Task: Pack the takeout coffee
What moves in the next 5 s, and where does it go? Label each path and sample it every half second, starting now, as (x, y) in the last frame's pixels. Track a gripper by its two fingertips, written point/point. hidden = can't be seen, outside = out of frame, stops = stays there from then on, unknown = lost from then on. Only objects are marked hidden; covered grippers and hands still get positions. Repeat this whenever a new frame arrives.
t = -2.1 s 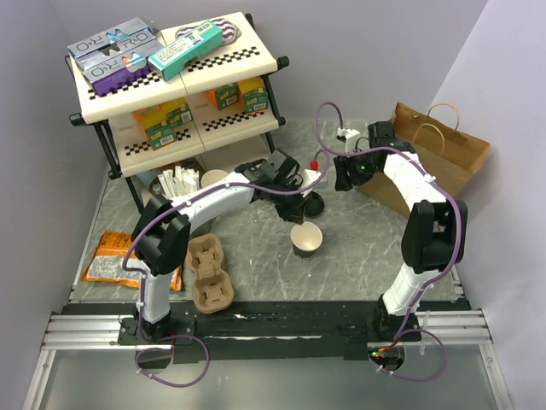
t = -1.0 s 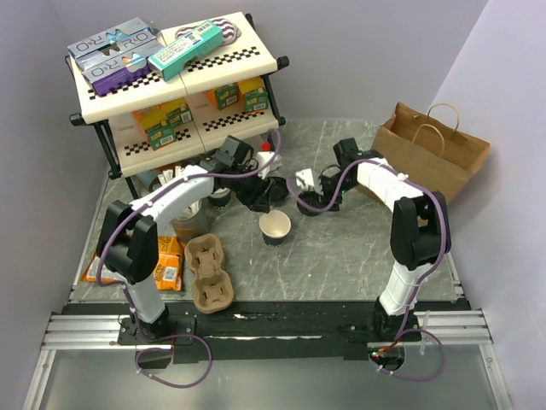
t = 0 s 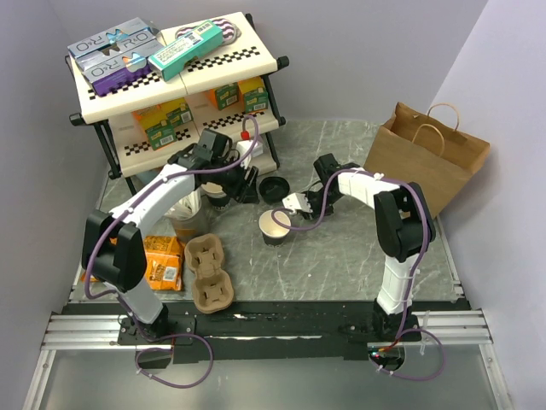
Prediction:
black plastic cup lid: (311, 203) (304, 205) (297, 206) (290, 209) (282, 214) (275, 218) stops
robot's left gripper: (250, 194)/(260, 202) (248, 208)/(257, 215) (253, 211)/(262, 216) (239, 189)/(249, 198) (246, 197)/(255, 209) (260, 205)/(268, 219) (261, 207)/(269, 221) (263, 208)/(271, 221) (264, 208)/(272, 221) (266, 207)/(273, 219) (269, 203)/(277, 215)
robot's right gripper: (313, 219)/(311, 214) (317, 207)/(317, 207) (306, 208)/(306, 208) (291, 208)/(291, 208) (281, 210)/(281, 210) (279, 210)/(279, 210) (280, 214)/(280, 214) (280, 214)/(281, 215) (281, 213)/(282, 214) (283, 212)/(285, 215) (284, 213)/(287, 215)

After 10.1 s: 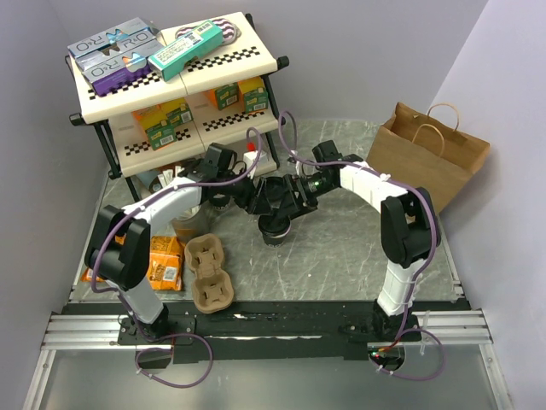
black paper coffee cup: (274, 228) (274, 228) (276, 230) (276, 230) (275, 231) (274, 234) (273, 234) (273, 235) (272, 238) stops
black plastic cup lid: (274, 223) (274, 223) (275, 225) (275, 225) (275, 227) (274, 230) (273, 230) (273, 231) (272, 233) stops
robot's left gripper: (263, 203)/(274, 212) (266, 210)/(275, 218) (270, 213)/(278, 221) (269, 213)/(278, 221) (268, 210)/(278, 219) (267, 212)/(276, 221) (267, 213)/(276, 222) (268, 215)/(277, 223) (268, 218)/(275, 225) (268, 220)/(274, 226) (266, 219)/(271, 229)
robot's right gripper: (277, 217)/(290, 217) (280, 224)/(292, 225) (278, 224)/(290, 227) (278, 226)/(289, 229) (281, 228)/(291, 231) (282, 230)/(288, 233) (282, 231)/(288, 233) (282, 231)/(288, 233) (281, 231)/(286, 234) stops

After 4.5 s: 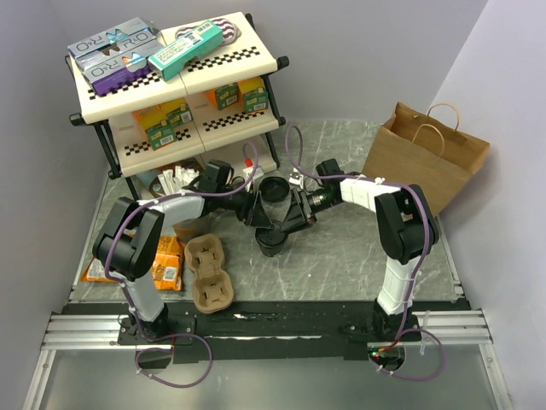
robot's left gripper: (268, 219)/(274, 226) (265, 220)/(270, 229) (266, 227)/(272, 241) (270, 229)/(275, 241) (271, 230)/(274, 239) (270, 225)/(274, 235) (270, 212)/(276, 223) (259, 215)/(270, 218) (261, 218)/(272, 218) (262, 216)/(272, 217) (260, 216)/(271, 222)
robot's right gripper: (280, 231)/(284, 233) (280, 231)/(284, 233) (279, 231)/(283, 233) (279, 231)/(283, 234) (279, 232)/(282, 235) (278, 228)/(285, 231) (280, 220)/(286, 222) (276, 232)/(284, 233) (274, 239)/(283, 241) stops

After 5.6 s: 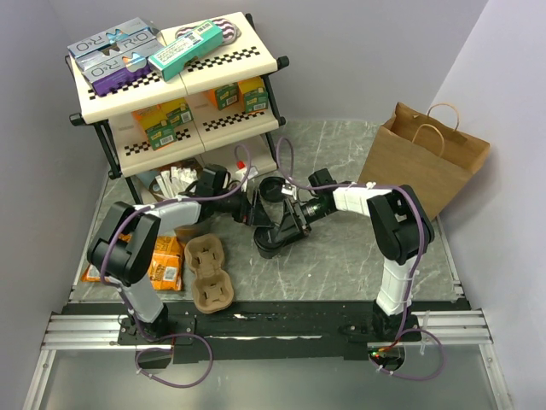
black paper coffee cup: (269, 241) (270, 241) (268, 242) (268, 242) (268, 242) (268, 242) (268, 240) (268, 235) (270, 229) (267, 235) (252, 257)
black plastic cup lid: (269, 236) (270, 235) (267, 236) (268, 236) (268, 236) (268, 236) (268, 234) (268, 228) (267, 222) (258, 228) (235, 254)
robot's left gripper: (262, 220)/(273, 225) (265, 219)/(276, 223) (268, 201)/(279, 209) (252, 210)/(260, 231) (257, 223)/(263, 245) (260, 225)/(267, 246) (262, 226)/(268, 247) (263, 222)/(271, 241) (262, 217)/(273, 238) (259, 198)/(269, 218) (252, 208)/(265, 223)
robot's right gripper: (275, 243)/(282, 246) (276, 241)/(282, 244) (278, 222)/(283, 221) (281, 224)/(288, 218) (277, 234)/(278, 217) (274, 251)/(274, 228) (274, 248)/(275, 227) (274, 242)/(279, 224) (277, 238)/(286, 217) (274, 243)/(280, 219) (273, 241)/(279, 216)

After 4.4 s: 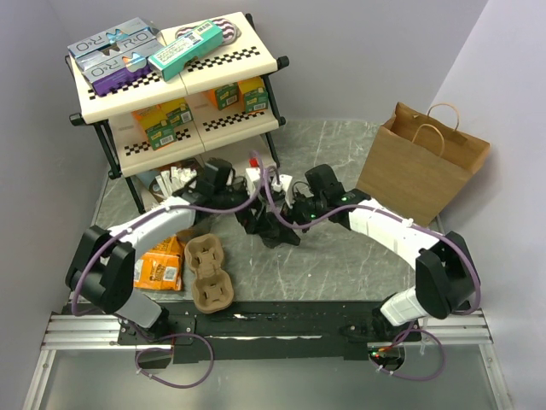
black paper coffee cup: (271, 229) (256, 250) (248, 262) (248, 259) (252, 250) (262, 235) (273, 219) (275, 224) (276, 225) (276, 225) (278, 219)
black plastic cup lid: (265, 220) (242, 246) (229, 260) (229, 256) (234, 246) (245, 228) (257, 210) (258, 218) (260, 220) (261, 219) (264, 211)
robot's left gripper: (264, 208)/(274, 227) (254, 206)/(267, 221) (246, 214)/(257, 233) (224, 201)/(241, 214) (212, 188)/(233, 197) (213, 186)/(233, 196) (243, 193)/(251, 210) (254, 200)/(256, 219) (257, 204)/(259, 225) (258, 206)/(260, 227) (259, 201)/(262, 220)
robot's right gripper: (276, 240)/(284, 217) (272, 240)/(278, 215) (282, 244)/(286, 218) (267, 255)/(265, 228) (253, 266)/(252, 242) (261, 259)/(263, 243) (273, 231)/(275, 215) (276, 237)/(277, 220) (277, 239)/(278, 222) (277, 239)/(278, 221) (280, 238)/(283, 213)

